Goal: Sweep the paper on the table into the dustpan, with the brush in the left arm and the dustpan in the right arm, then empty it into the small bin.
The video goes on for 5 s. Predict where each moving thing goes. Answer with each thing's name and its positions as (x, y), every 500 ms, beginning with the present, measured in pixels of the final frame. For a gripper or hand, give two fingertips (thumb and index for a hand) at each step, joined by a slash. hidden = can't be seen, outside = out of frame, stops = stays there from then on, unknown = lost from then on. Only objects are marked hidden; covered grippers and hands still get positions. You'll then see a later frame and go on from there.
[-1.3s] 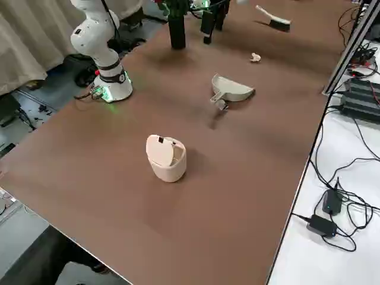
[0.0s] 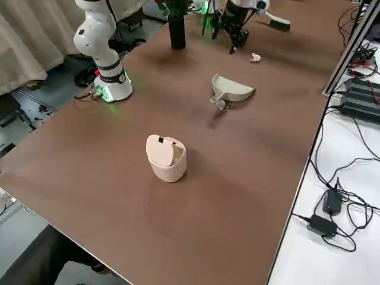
pale green dustpan: (230, 91) (230, 91) (230, 91) (230, 91) (230, 91) (231, 91) (230, 90) (228, 89) (230, 84) (235, 75) (238, 72)
hand brush with black bristles: (276, 21) (276, 21) (276, 21) (276, 21) (277, 20) (281, 18) (283, 18) (281, 22) (274, 28) (265, 37) (256, 45)
robot's left gripper: outside (269, 4)/outside (261, 11)/(264, 6) (260, 12)/(263, 7) (260, 11)/(262, 9) (263, 10)/(265, 9) (267, 7)/(269, 6) (262, 12)/(264, 10) (258, 18)/(260, 16) (245, 26)/(247, 24) (236, 32)/(238, 30)
robot's right gripper: (231, 52)/(215, 39) (227, 78)/(210, 69) (225, 87)/(208, 80) (226, 94)/(210, 88) (226, 99)/(211, 93) (225, 101)/(212, 96) (223, 101)/(214, 98) (222, 100)/(216, 98) (223, 95)/(218, 93) (224, 81)/(219, 79) (224, 76)/(219, 73)

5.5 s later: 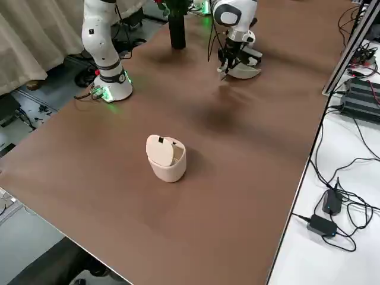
pale green dustpan: (241, 69) (242, 69) (243, 70) (247, 70) (254, 64) (260, 69) (267, 74) (271, 88) (272, 101) (262, 105) (252, 107)
hand brush with black bristles: (248, 54) (246, 56) (258, 48) (275, 36) (293, 14) (288, 16) (283, 18) (282, 20) (281, 21) (280, 23) (280, 25)
crumpled white paper: (252, 62) (249, 67) (250, 68) (254, 69) (263, 68) (270, 74) (277, 79) (275, 98) (270, 114) (254, 117) (239, 119)
robot's left gripper: (228, 38)/(230, 36) (224, 43)/(226, 41) (231, 38)/(233, 36) (256, 25)/(257, 23) (273, 6)/(273, 3) (277, 0)/outside (266, 7)/(267, 5) (264, 9)/(265, 7) (265, 9)/(266, 8) (264, 11)/(265, 9) (263, 12)/(266, 9)
robot's right gripper: (226, 72)/(222, 69) (226, 71)/(222, 68) (226, 73)/(222, 70) (229, 70)/(225, 67) (234, 69)/(230, 65) (237, 72)/(234, 68) (239, 75)/(238, 70) (242, 79)/(244, 74) (243, 80)/(249, 77) (244, 84)/(251, 82) (238, 77)/(246, 76)

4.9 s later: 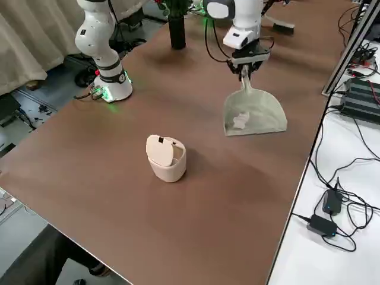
pale green dustpan: (254, 109) (244, 100) (235, 91) (226, 94) (220, 99) (214, 104) (209, 109) (205, 111) (199, 112) (194, 112) (192, 113)
crumpled white paper: (241, 121) (231, 111) (221, 102) (212, 107) (206, 113) (200, 119) (195, 124) (191, 127) (186, 128) (181, 128) (179, 129)
robot's left gripper: (263, 12)/(265, 9) (270, 8)/(274, 2) outside outside outside outside outside outside outside outside outside
robot's right gripper: (241, 79)/(248, 78) (234, 68)/(242, 67) (225, 59)/(233, 58) (217, 59)/(225, 57) (211, 65)/(219, 64) (206, 69)/(214, 68) (199, 73)/(207, 71) (194, 75)/(202, 73) (188, 76)/(196, 74) (182, 77)/(189, 75) (181, 77)/(189, 75)

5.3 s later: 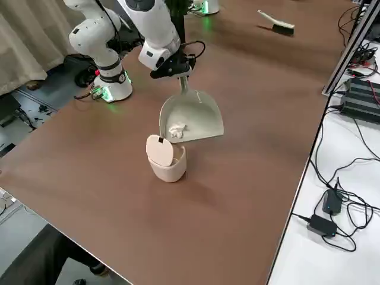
pale green dustpan: (190, 113) (189, 110) (189, 107) (190, 107) (190, 108) (188, 112) (184, 113) (180, 113) (179, 112) (183, 108) (191, 103)
crumpled white paper: (177, 130) (176, 127) (176, 125) (176, 126) (175, 128) (173, 133) (169, 134) (164, 134) (161, 134) hidden hidden
robot's right gripper: (180, 77)/(187, 75) (179, 70)/(186, 68) (174, 69)/(182, 67) (172, 70)/(180, 67) (172, 68)/(180, 65) (170, 75)/(178, 71) (169, 75)/(176, 72) (165, 76)/(172, 73) (167, 72)/(174, 71) (170, 69)/(177, 67) (176, 64)/(184, 61)

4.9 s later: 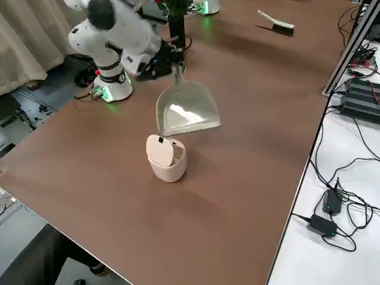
pale green dustpan: (186, 105) (210, 94) (228, 85) (221, 87) (219, 94) (221, 103) (219, 106) (217, 109) stops
robot's right gripper: (174, 66)/(181, 64) (187, 56)/(194, 53) (195, 64)/(198, 59) (194, 78)/(193, 73) (199, 98)/(194, 94) (210, 109)/(204, 106) (209, 119)/(203, 117) (205, 121)/(199, 118) (207, 120)/(200, 116) (215, 118)/(198, 109) (220, 96)/(206, 80)

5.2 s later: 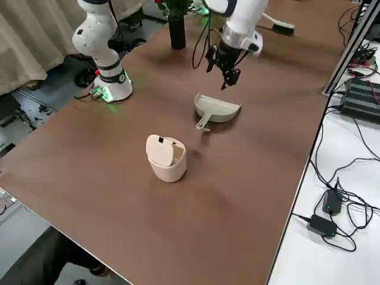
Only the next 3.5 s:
human hand: outside outside outside outside (43, 284)/(58, 284) (52, 280)/(66, 277) (65, 276)/(77, 268) (69, 257)/(79, 249)
robot's right gripper: (223, 88)/(210, 72) (219, 88)/(207, 71) (218, 85)/(215, 67) (214, 57)/(226, 44) (209, 35)/(225, 22) (202, 35)/(219, 22) (202, 36)/(216, 22) (209, 51)/(222, 37)

